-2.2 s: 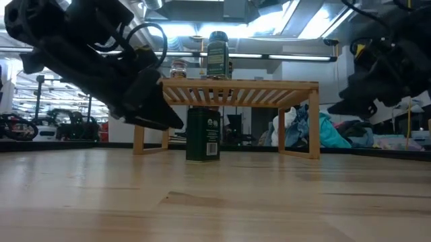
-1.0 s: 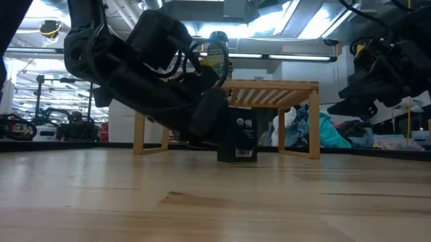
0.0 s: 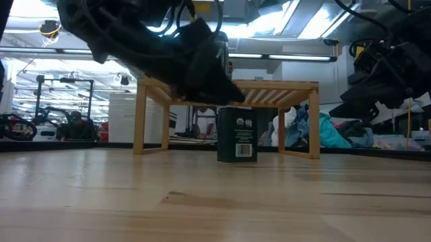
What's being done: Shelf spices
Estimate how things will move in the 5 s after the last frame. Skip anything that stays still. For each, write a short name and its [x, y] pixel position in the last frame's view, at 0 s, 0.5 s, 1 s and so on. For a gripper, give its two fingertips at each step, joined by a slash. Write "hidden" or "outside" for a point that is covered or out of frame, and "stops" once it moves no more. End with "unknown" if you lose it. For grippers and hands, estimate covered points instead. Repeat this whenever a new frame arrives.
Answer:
green black pepper tin: [237, 136] [230, 135] [230, 135] [230, 135] [230, 135] [230, 135] [232, 135] [238, 135] [245, 136] [249, 136] [249, 136]
robot's left gripper: [229, 102]/[245, 98] [213, 108]/[230, 108] [216, 96]/[234, 89] [215, 69]/[230, 61] [197, 97]/[207, 95] [193, 117]/[194, 118] [206, 140]/[206, 140] [224, 126]/[224, 126] [234, 114]/[234, 114] [243, 98]/[243, 98] [217, 119]/[217, 119]

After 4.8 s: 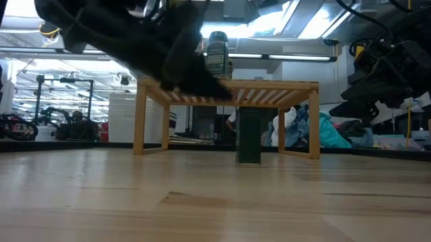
robot's left gripper: [232, 93]/[232, 93] [222, 138]/[222, 138] [244, 146]/[244, 146] [263, 137]/[263, 137] [284, 106]/[284, 106] [220, 21]/[220, 21] [117, 42]/[117, 42] [118, 75]/[118, 75] [146, 84]/[146, 84] [132, 84]/[132, 84] [128, 91]/[128, 91]
robot's right gripper: [342, 100]/[331, 116] [342, 100]/[331, 115] [342, 100]/[330, 115] [342, 98]/[330, 114] [341, 97]/[329, 113] [332, 68]/[322, 92] [331, 59]/[320, 84] [330, 59]/[320, 84] [330, 59]/[320, 84] [330, 59]/[320, 85] [318, 70]/[312, 91]

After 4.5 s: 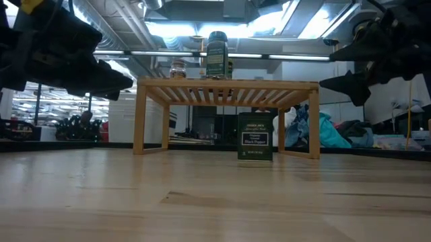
green black pepper tin: [255, 137] [255, 137] [255, 137] [255, 137] [255, 137] [255, 137] [254, 137] [250, 130] [245, 91] [259, 38] [259, 46]
robot's left gripper: [132, 84]/[132, 84] [128, 91]/[128, 91] [124, 104]/[124, 104] [120, 113]/[120, 113] [120, 114]/[120, 114] [120, 114]/[120, 114] [118, 117]/[118, 117] [111, 119]/[111, 119] stops
robot's right gripper: [330, 59]/[320, 85] [318, 70]/[312, 91] [291, 94]/[289, 110] [276, 108]/[277, 119] [279, 108]/[280, 115] [269, 126]/[272, 129] [249, 136]/[254, 136] [246, 129]/[249, 130] [242, 89]/[244, 94] [258, 37]/[259, 43] [273, 24]/[273, 29]

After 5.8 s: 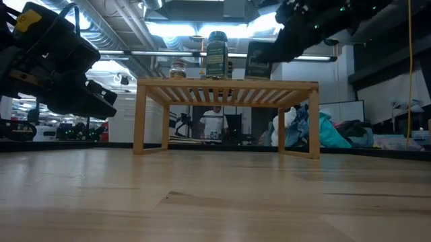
robot's left gripper: [114, 114]/[114, 114] [114, 114]/[114, 114] [108, 128]/[108, 128] stops
robot's right gripper: [258, 59]/[258, 61] [254, 63]/[254, 66] [254, 63]/[254, 66] [250, 55]/[251, 59] [253, 62]/[254, 65] [253, 62]/[254, 65] [253, 62]/[254, 65] [251, 52]/[253, 59] [269, 13]/[268, 25] [304, 18]/[289, 37] [329, 65]/[311, 79]

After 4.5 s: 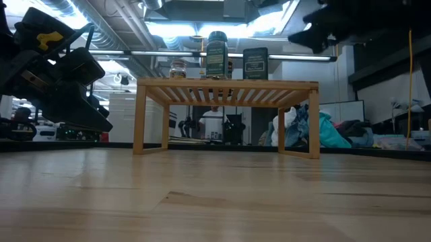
robot's left gripper: [110, 129]/[110, 129] [109, 129]/[109, 129] [102, 141]/[102, 141] [90, 157]/[90, 157] [92, 150]/[92, 150] [94, 106]/[94, 106] [94, 62]/[94, 62] [92, 42]/[92, 42] stops
robot's right gripper: [304, 18]/[289, 37] [329, 65]/[311, 79] [351, 66]/[328, 79] [354, 76]/[331, 89] [354, 76]/[331, 89] [346, 82]/[329, 93] [357, 72]/[333, 87] [372, 44]/[337, 65] [371, 51]/[338, 71] [351, 78]/[330, 91] [351, 78]/[330, 92]

